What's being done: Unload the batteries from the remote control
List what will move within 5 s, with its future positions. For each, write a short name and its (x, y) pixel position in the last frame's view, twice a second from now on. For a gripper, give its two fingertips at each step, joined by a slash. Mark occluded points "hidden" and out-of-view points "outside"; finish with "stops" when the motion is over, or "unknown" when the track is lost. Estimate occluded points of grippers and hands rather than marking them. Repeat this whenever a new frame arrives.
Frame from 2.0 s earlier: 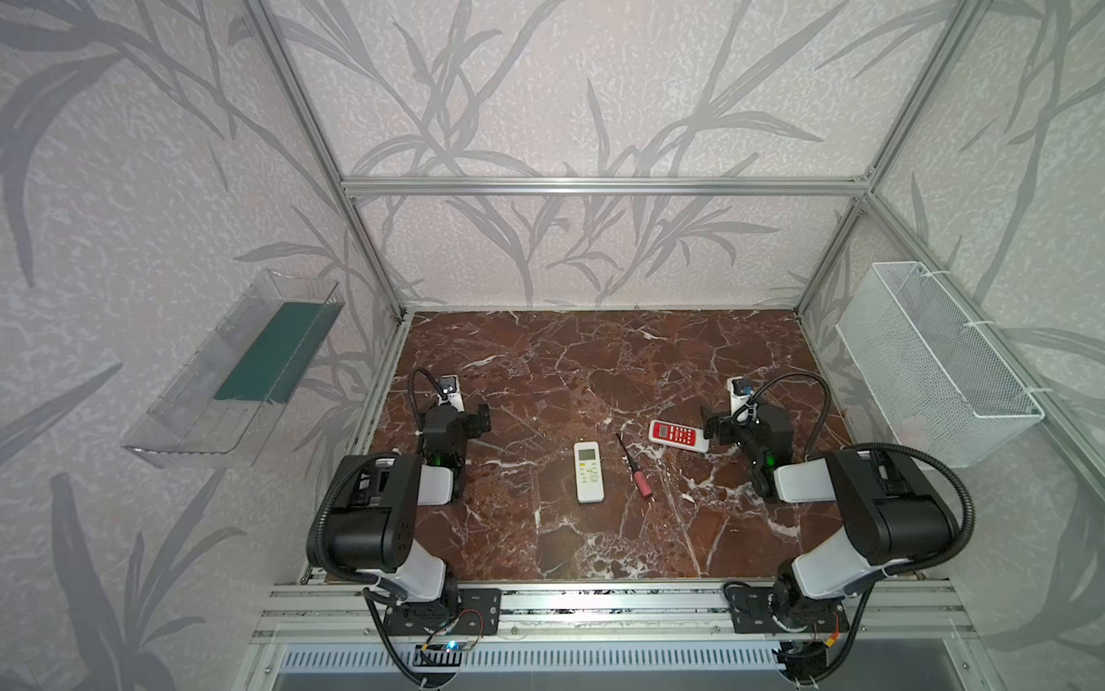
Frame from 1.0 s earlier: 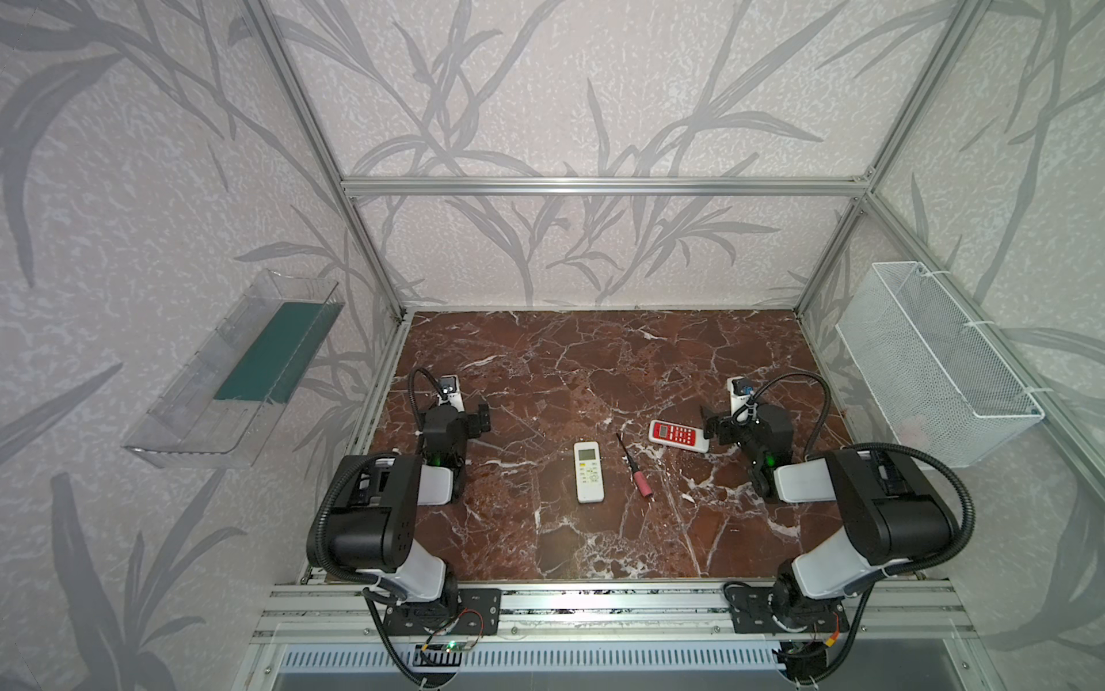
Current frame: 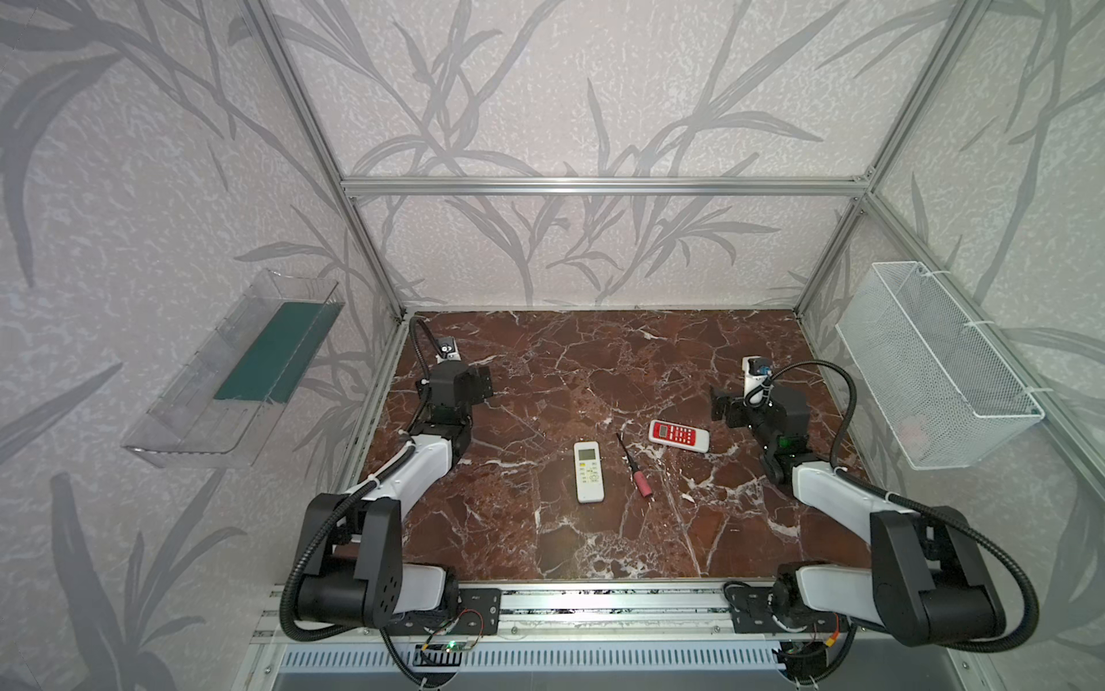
white remote control: (589, 472) (589, 472) (589, 472) (589, 472) (589, 472) (586, 461) (575, 435) (566, 418) (574, 414) stops
robot's left gripper: (433, 375)/(478, 367) (491, 415)/(535, 408) (548, 453)/(592, 450) (564, 461)/(606, 458) (577, 463)/(599, 461) (574, 452)/(595, 450) (554, 420)/(575, 414) (557, 409)/(574, 401) (566, 402)/(581, 394) stops
robot's right gripper: (712, 387)/(753, 382) (705, 414)/(749, 417) (699, 454)/(744, 456) (700, 457)/(745, 458) (697, 456)/(742, 457) (682, 456)/(724, 451) (652, 458)/(688, 444) (594, 455)/(616, 436) (578, 439)/(591, 429) (578, 433)/(587, 427) (580, 425)/(586, 422)

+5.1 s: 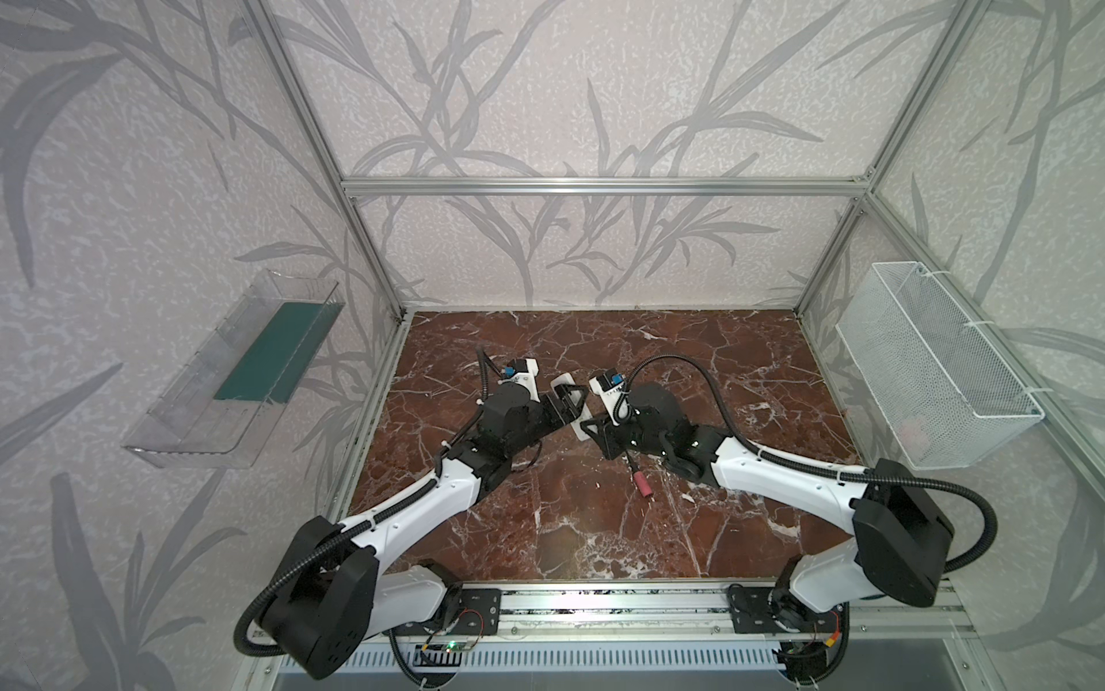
white remote control: (572, 408) (582, 397) (589, 403) (589, 404) (588, 406) (585, 409) (574, 412) (566, 404) (572, 386) (574, 376) (575, 372)
white battery cover: (580, 428) hidden hidden hidden hidden hidden hidden (582, 417) (591, 396) (596, 384) (597, 378)
robot's left gripper: (564, 402)/(587, 388) (551, 398)/(584, 378) (551, 410)/(582, 390) (558, 402)/(581, 387) (567, 391)/(576, 385) (567, 391)/(573, 386) (555, 393)/(560, 389) (556, 388)/(560, 385) (556, 371)/(558, 369) (559, 361)/(560, 358) (561, 360)/(562, 357)
robot's right gripper: (580, 425)/(586, 421) (604, 417)/(609, 411) (605, 412)/(610, 405) (603, 411)/(607, 405) (596, 416)/(600, 409) (590, 423)/(598, 410) (584, 431)/(607, 398) (617, 401)/(655, 384) (614, 389)/(637, 387) (601, 383)/(618, 384) (591, 377)/(603, 378)

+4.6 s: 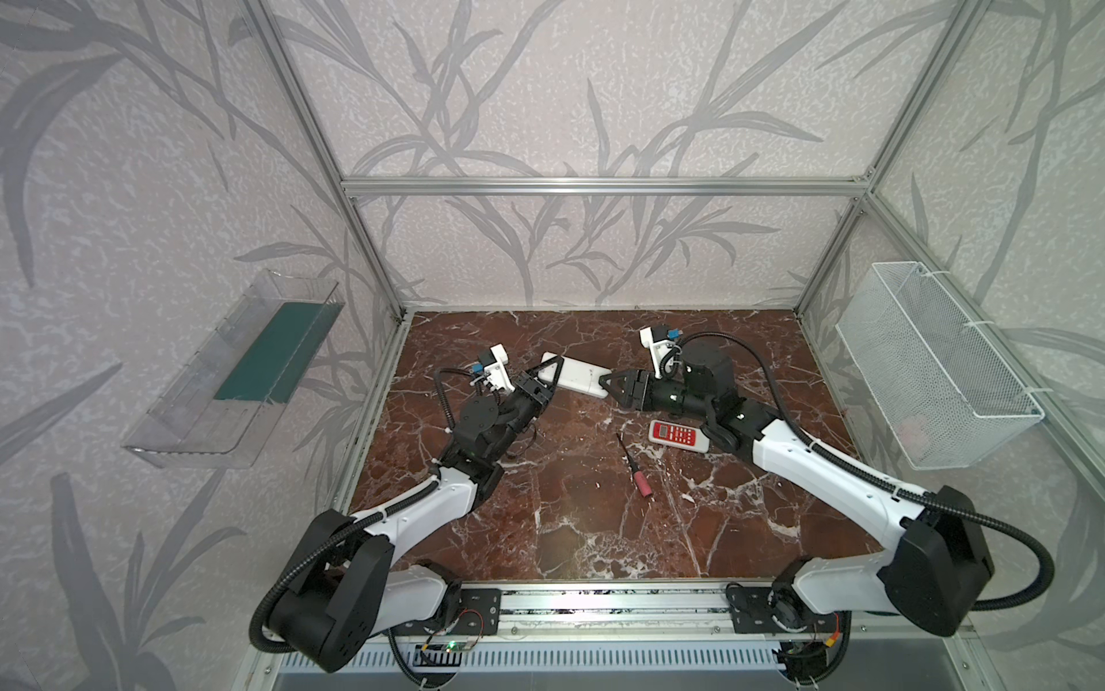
white remote control: (575, 375) (575, 371) (575, 372) (575, 375) (574, 377) (572, 377) (570, 377) (568, 377) (568, 377) (562, 384) (557, 391)
robot's left gripper: (559, 361)/(560, 358) (561, 360)/(561, 357) (559, 357)/(559, 354) (559, 362)/(559, 359) (557, 362)/(558, 359) (556, 363)/(557, 359) (555, 363)/(556, 359) (555, 364)/(556, 361) (554, 363)/(555, 360) (546, 369)/(548, 365) (540, 376)/(543, 373)
robot's right gripper: (599, 380)/(615, 381) (591, 377)/(602, 378) (592, 372)/(602, 373) (597, 376)/(609, 377) (598, 376)/(606, 377) (599, 373)/(604, 374) (596, 372)/(599, 372) (589, 372)/(591, 372) (588, 372)/(589, 372) (612, 369)/(613, 370) (656, 428)/(658, 428)

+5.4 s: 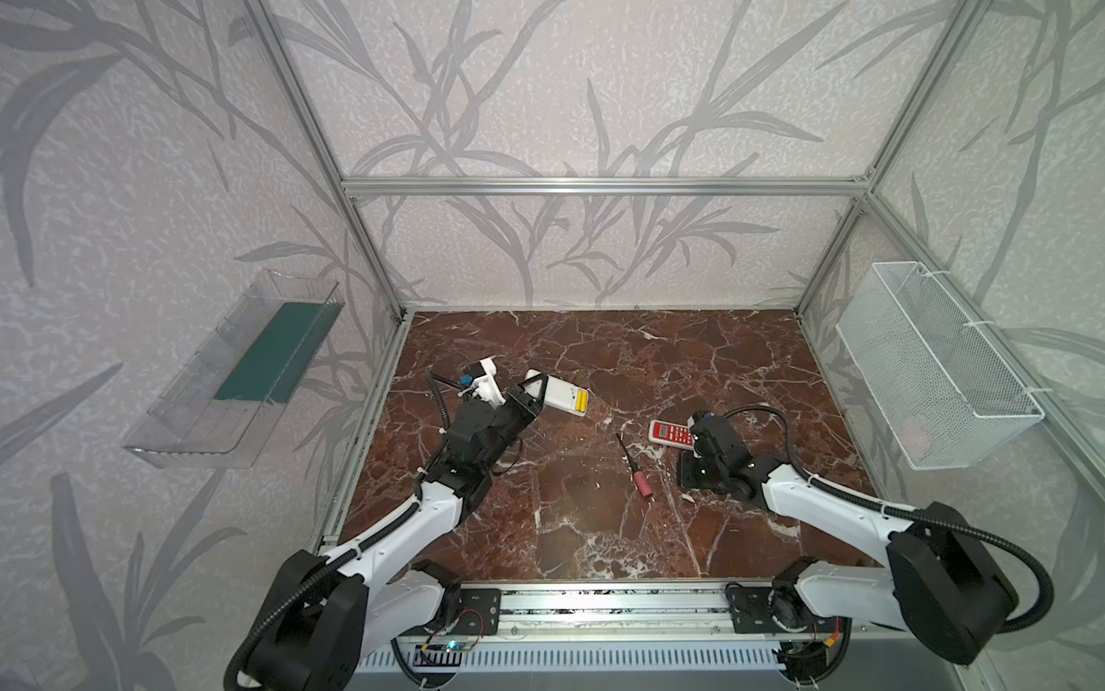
white remote control: (556, 392) (557, 397) (559, 402) (566, 415) (571, 422) (572, 422) (572, 423) (572, 435) (574, 454) (576, 465) (575, 466)
robot's left gripper: (540, 378)/(543, 375) (541, 379)/(543, 376) (542, 384)/(545, 381) (554, 399)/(558, 397) (563, 405)/(566, 403) (562, 405)/(566, 403) (557, 407)/(563, 404) (517, 421)/(543, 402) (499, 424)/(527, 403) stops
robot's right gripper: (680, 468)/(682, 468) (675, 464)/(681, 464) (669, 458)/(689, 458) (621, 446)/(638, 428) (570, 433)/(588, 402) (560, 436)/(575, 409) (560, 435)/(571, 414) (564, 448)/(571, 426) (570, 467)/(572, 445) (572, 480)/(573, 456) (575, 482)/(577, 449)

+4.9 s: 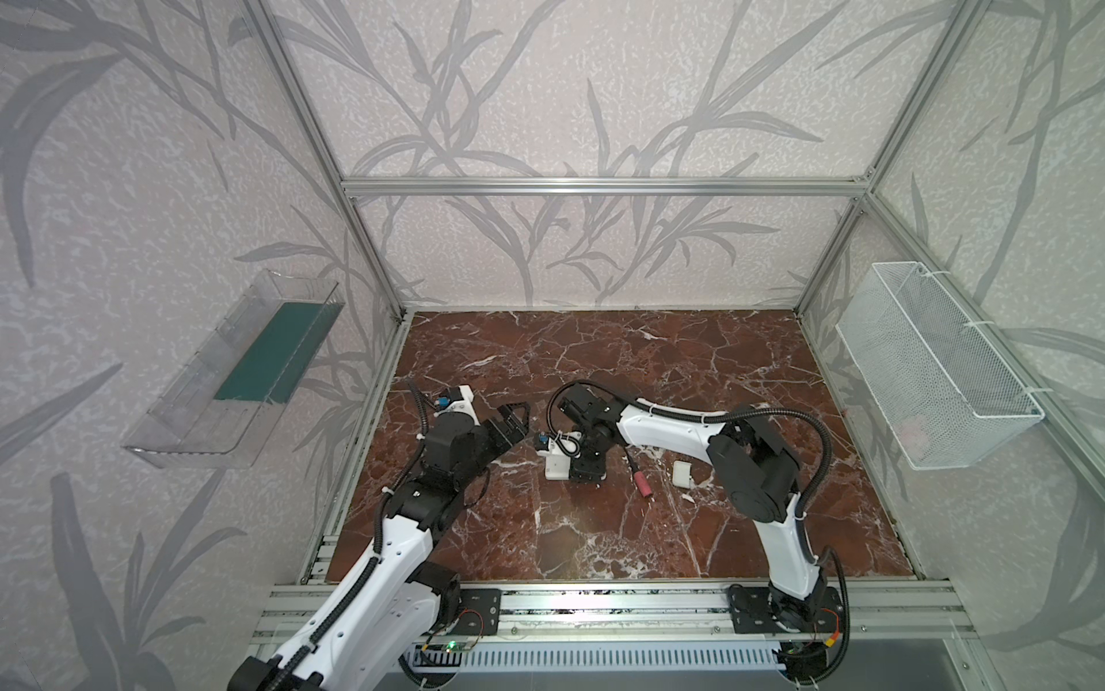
robot's left gripper: (497, 425)/(525, 404) (496, 425)/(525, 404) (497, 425)/(525, 404) (502, 428)/(531, 407) (509, 427)/(537, 407) (512, 427)/(539, 407) (510, 423)/(541, 407) (508, 403)/(545, 403) (547, 402)/(584, 428) (582, 422)/(597, 459) (598, 442)/(602, 463)
robot's right gripper: (574, 482)/(575, 451) (590, 480)/(593, 447) (596, 471)/(601, 438) (609, 477)/(624, 446) (638, 486)/(658, 472) (635, 481)/(652, 472) (636, 484)/(644, 480) (632, 474)/(639, 469) (642, 472)/(649, 467) (641, 477)/(647, 471) (638, 480)/(643, 474)

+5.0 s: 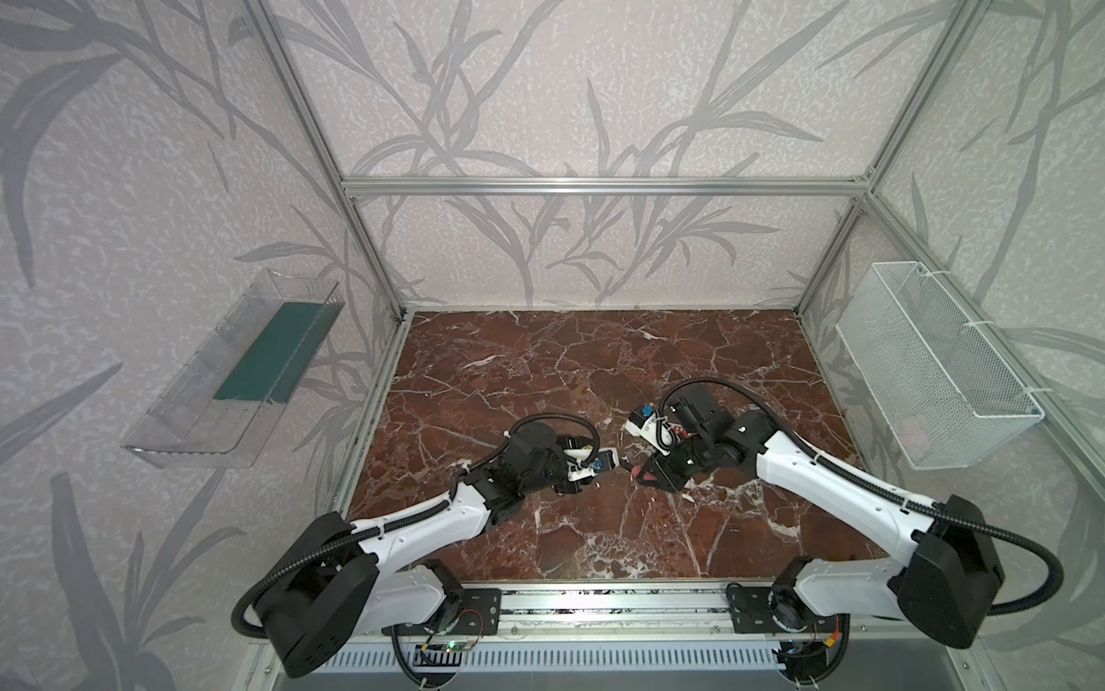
robot's left gripper: (598, 442)/(602, 463) (602, 451)/(602, 461) (600, 463)/(600, 465) (597, 457)/(597, 458) (585, 462)/(585, 463) (586, 460)/(586, 462) (587, 461)/(587, 462) (587, 460)/(587, 462) (563, 407)/(582, 451) (535, 387)/(571, 418) (558, 433)/(578, 473)
robot's right gripper: (638, 480)/(643, 474) (639, 484)/(643, 478) (637, 483)/(641, 477) (637, 483)/(646, 465) (642, 479)/(652, 438) (629, 490)/(631, 452) (625, 483)/(626, 458) (623, 471)/(624, 459) (630, 468)/(632, 456) (645, 465)/(649, 454) (653, 479)/(659, 470)

